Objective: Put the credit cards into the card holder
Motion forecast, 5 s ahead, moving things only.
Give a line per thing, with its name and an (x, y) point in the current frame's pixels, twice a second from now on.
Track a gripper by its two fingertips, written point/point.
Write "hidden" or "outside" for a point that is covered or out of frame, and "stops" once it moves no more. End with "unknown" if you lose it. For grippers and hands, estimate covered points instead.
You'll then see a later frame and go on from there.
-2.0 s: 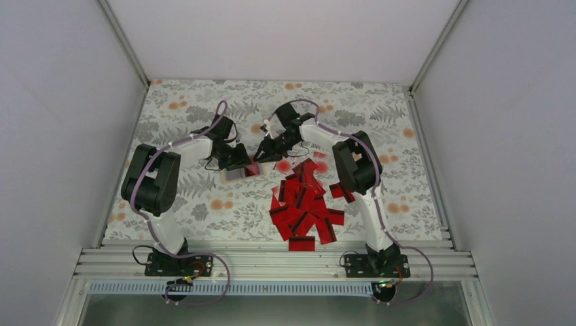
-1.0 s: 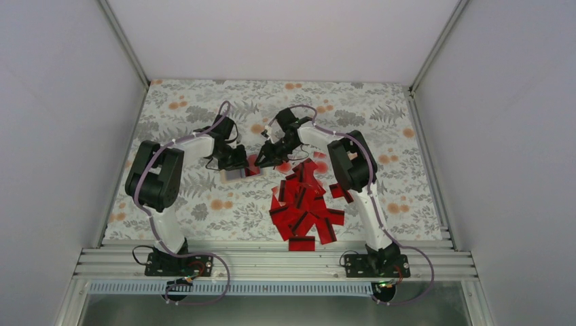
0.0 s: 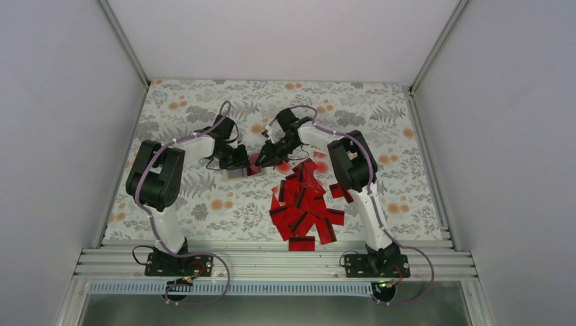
robot's left gripper: (246, 166)/(249, 165) (246, 166)/(249, 165) (240, 164)/(246, 162) (223, 160)/(228, 158) (207, 163)/(214, 160) (214, 159)/(228, 157) (246, 173)/(260, 175) (231, 172)/(244, 172) (229, 166)/(238, 165) (244, 159)/(248, 158) (247, 163)/(250, 162)
robot's right gripper: (256, 165)/(260, 166) (253, 163)/(257, 165) (250, 164)/(254, 166) (239, 161)/(243, 162) (227, 167)/(232, 168) (256, 153)/(262, 153) (298, 169)/(307, 171) (280, 163)/(289, 165) (254, 157)/(264, 159) stops

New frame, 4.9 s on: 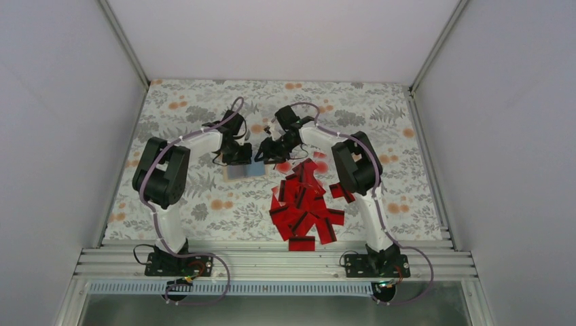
robot's right gripper: (256, 160)/(265, 162) (254, 162)/(263, 164) (256, 160)/(265, 162) (259, 158)/(267, 161) (257, 161)/(266, 163) (255, 160)/(263, 163) (250, 160)/(258, 162) (246, 161)/(253, 164) (251, 159)/(259, 160) stops

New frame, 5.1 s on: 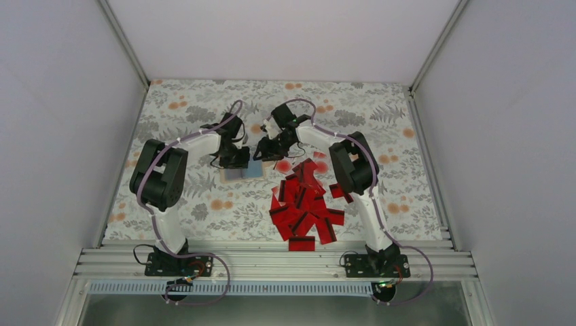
robot's left gripper: (245, 166)/(247, 166) (245, 167)/(247, 167) (245, 167)/(247, 167) (240, 161)/(242, 161) (225, 157)/(227, 157) (213, 161)/(215, 160) (212, 156)/(216, 155) (250, 163)/(257, 163) (291, 163)/(296, 164) (296, 168)/(300, 168) (298, 171)/(303, 172)
robot's right gripper: (255, 159)/(263, 160) (251, 160)/(259, 161) (248, 160)/(255, 162) (245, 162)/(252, 165) (238, 163)/(245, 166) (227, 166)/(234, 168) (225, 160)/(233, 162) (288, 153)/(298, 156) (314, 163)/(322, 168) (310, 167)/(318, 173) (307, 170)/(314, 175)

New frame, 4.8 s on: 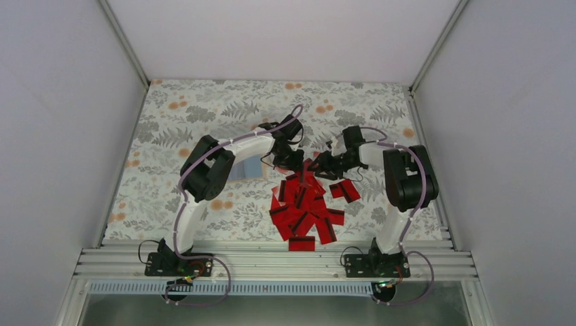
red credit card with black stripe: (306, 174) (306, 173) (307, 171) (308, 170) (305, 158) (291, 128) (273, 107) (261, 106) (259, 108) (253, 118) (246, 132)
robot's left gripper: (297, 170)/(302, 171) (300, 172)/(304, 172) (302, 173)/(306, 173) (302, 173)/(306, 173) (286, 156)/(294, 156) (265, 125)/(274, 123) (260, 111)/(263, 110) (254, 107)/(254, 106) (253, 108)/(253, 107) (253, 109)/(253, 109) (243, 118)/(243, 118)
robot's right gripper: (308, 169)/(316, 175) (306, 169)/(312, 175) (305, 168)/(309, 172) (307, 173)/(308, 174) (305, 163)/(305, 164) (295, 126)/(295, 126) (269, 107)/(270, 108) (261, 108)/(262, 109) (259, 110)/(259, 110) (256, 112)/(256, 112) (269, 113)/(274, 120)

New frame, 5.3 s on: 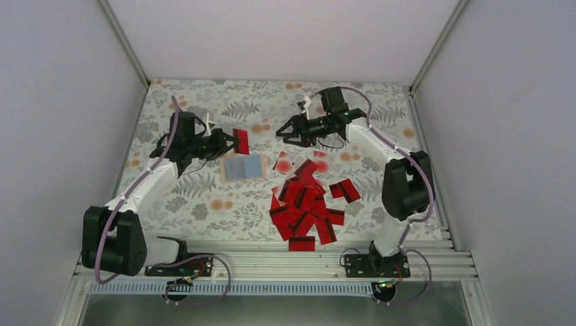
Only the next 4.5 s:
red credit card with black stripe: (241, 141) (239, 161) (239, 168) (239, 169) (241, 167) (243, 165) stops
robot's left gripper: (238, 141)/(238, 141) (236, 161)/(237, 161) (236, 168)/(237, 168) (237, 168)/(238, 168) (239, 166)/(240, 166) (241, 163)/(241, 163) stops
robot's right gripper: (277, 134)/(283, 141) (272, 148)/(279, 153) (268, 158)/(275, 162) (265, 162)/(272, 166) (266, 167)/(272, 171) (266, 171)/(272, 174) stops

